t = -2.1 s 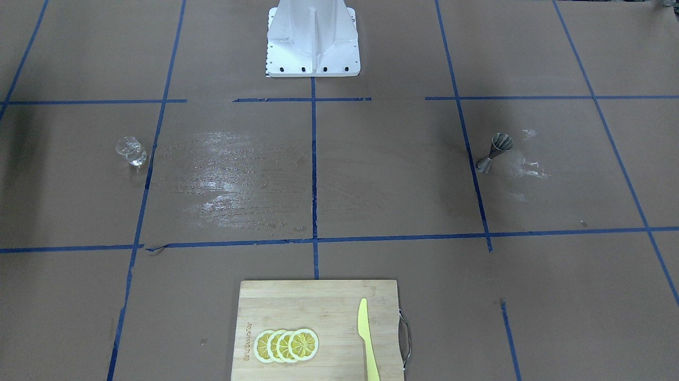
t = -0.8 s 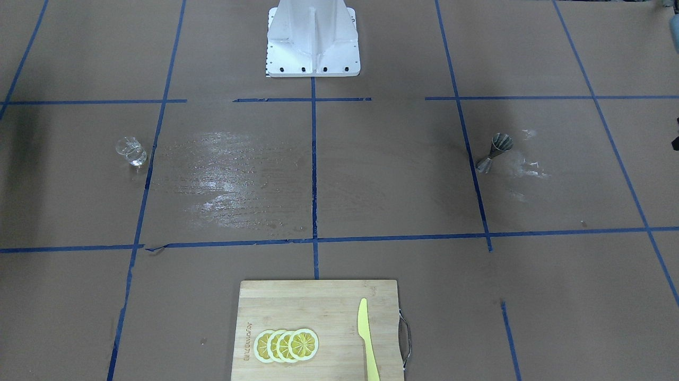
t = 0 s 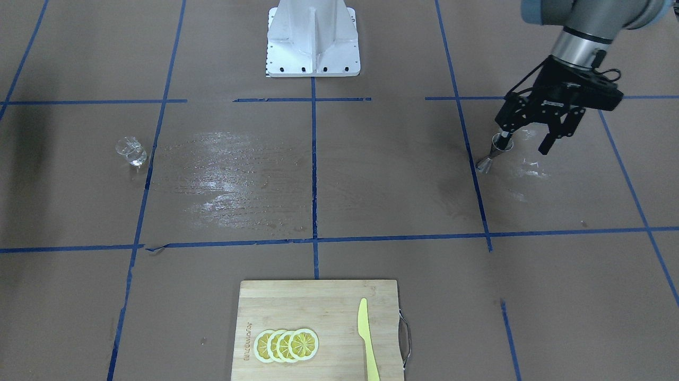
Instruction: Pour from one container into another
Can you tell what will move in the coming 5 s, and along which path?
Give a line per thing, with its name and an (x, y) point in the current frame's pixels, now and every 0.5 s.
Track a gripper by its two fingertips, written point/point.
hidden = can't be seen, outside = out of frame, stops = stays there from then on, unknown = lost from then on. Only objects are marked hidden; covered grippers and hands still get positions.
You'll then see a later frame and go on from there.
robot's left gripper: (542, 154)/(503, 148) (512, 139)/(478, 141) (514, 123)/(482, 124) (521, 123)/(491, 124) (517, 125)/(485, 127) (506, 135)/(474, 137) (504, 141)/(472, 144) (510, 147)/(480, 152) (514, 153)/(484, 158) (506, 159)/(486, 162) (498, 162)/(487, 163)

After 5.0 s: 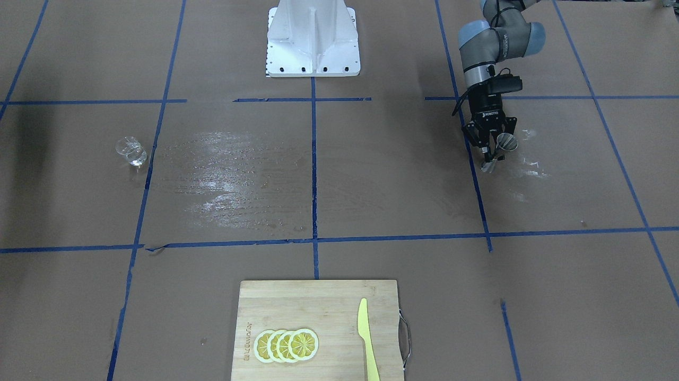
steel double-cone jigger: (499, 152) (492, 154) (486, 149) (482, 141) (444, 134) (404, 127) (377, 125) (363, 128) (352, 132) (348, 133) (344, 134)
robot's left gripper: (498, 162)/(487, 163) (490, 163)/(483, 164) (490, 162)/(482, 162) (483, 152)/(474, 152) (443, 141)/(435, 140) (406, 135)/(396, 133) (376, 134)/(367, 132) (360, 139)/(351, 136) (356, 143)/(347, 141) (351, 144)/(342, 142) (348, 145)/(339, 143)
robot's right gripper: outside outside outside outside outside outside (45, 156)/outside (94, 155)/(49, 171) (127, 146)/(87, 159) (127, 143)/(86, 149) (140, 136)/(100, 139)

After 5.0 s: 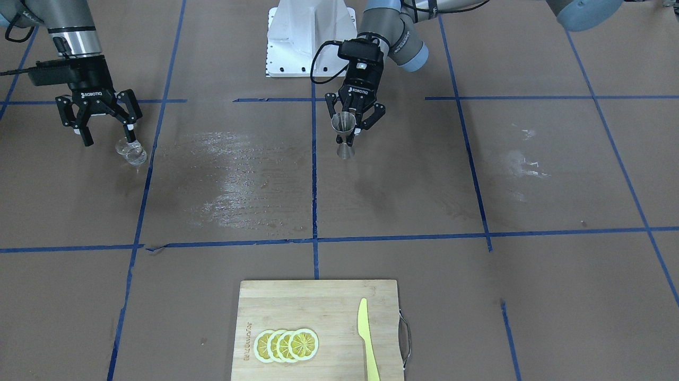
robot's right gripper: (139, 137)/(100, 140) (146, 128)/(106, 130) (142, 132)/(104, 134) (151, 135)/(114, 138) (154, 140)/(117, 143) (151, 146)/(114, 147) (149, 151)/(113, 152) (148, 153)/(114, 154) (149, 154)/(115, 155) (148, 157)/(113, 157) (155, 161)/(124, 161)

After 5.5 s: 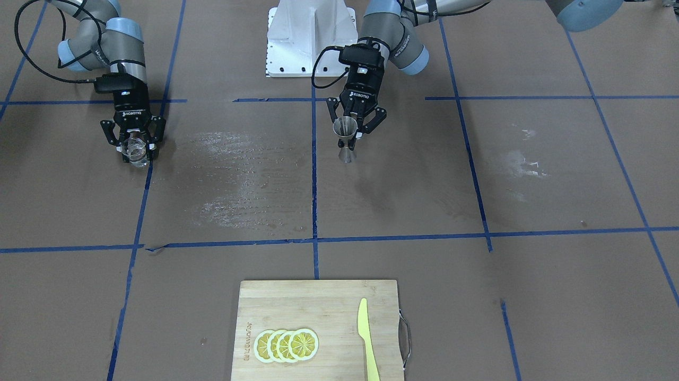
steel double-cone jigger: (346, 139) (342, 137) (338, 136) (333, 134) (325, 133) (317, 131) (312, 130) stops
small clear glass cup: (136, 151) (175, 138) (214, 125) (253, 112) (269, 108) (284, 105) (292, 104) (293, 104) (289, 104) (286, 105) (283, 105)
robot's left gripper: (350, 149)/(341, 146) (349, 148)/(340, 146) (347, 148)/(338, 146) (338, 146)/(329, 144) (328, 143)/(320, 140) (319, 140)/(311, 137) (315, 142)/(307, 138) stops
robot's right gripper: (149, 163)/(128, 165) (168, 157)/(147, 160) (207, 138)/(184, 143) (267, 123)/(244, 127) (290, 117)/(265, 119) (296, 119)/(272, 119) (300, 118)/(279, 117) (298, 118)/(280, 117) (294, 119)/(279, 117) (289, 120)/(275, 117) (286, 120)/(274, 116)

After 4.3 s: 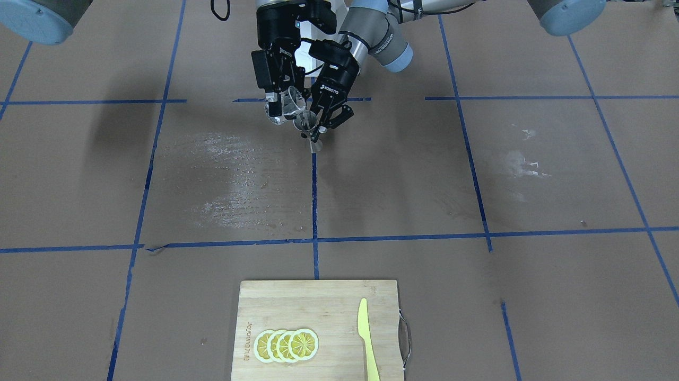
steel double-cone jigger: (309, 130) (308, 130) (307, 129) (307, 129) (307, 129) (307, 130) (316, 131) (361, 137) (406, 143) (469, 140) (538, 133)
small clear glass cup: (287, 105) (284, 105) (282, 105) (282, 105) (282, 104) (282, 102) (277, 100) (249, 100) (221, 99) (199, 103) (179, 109)
robot's left gripper: (312, 141)/(304, 137) (311, 140)/(303, 137) (310, 140)/(302, 136) (310, 140)/(302, 137) (310, 140)/(302, 137) (309, 140)/(301, 136) (313, 143)/(305, 139) (344, 158)/(336, 155) (396, 159)/(387, 156) (473, 152)/(464, 149) (539, 144)/(530, 141)
robot's right gripper: (291, 120)/(276, 117) (286, 120)/(274, 117) (285, 119)/(274, 115) (284, 118)/(274, 114) (286, 116)/(277, 112) (287, 116)/(275, 112) (286, 115)/(265, 112) (263, 110)/(236, 109) (233, 111)/(206, 110) (209, 117)/(183, 118) (192, 123)/(166, 124)

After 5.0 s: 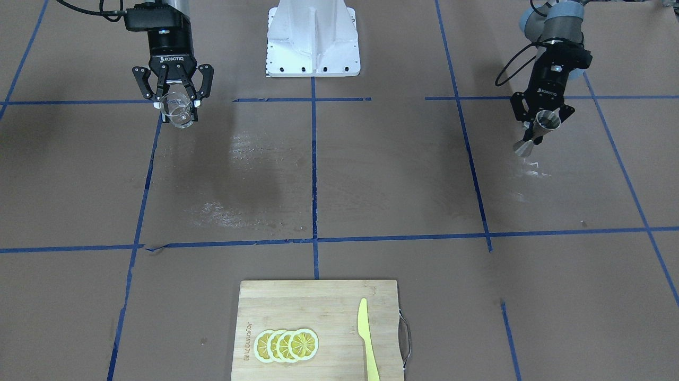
steel double-cone jigger: (538, 133) (556, 135) (564, 138) (551, 143) (544, 146) (540, 147) (537, 148) (534, 149) stops
robot's left gripper: (537, 144)/(528, 141) (574, 145)/(565, 143) (563, 148)/(554, 145) (550, 152)/(542, 150) (543, 155)/(535, 152) (538, 158)/(529, 156) (535, 158)/(527, 156) (531, 158)/(523, 156) (530, 158)/(521, 155) (531, 158)/(515, 153) (535, 155)/(504, 144)

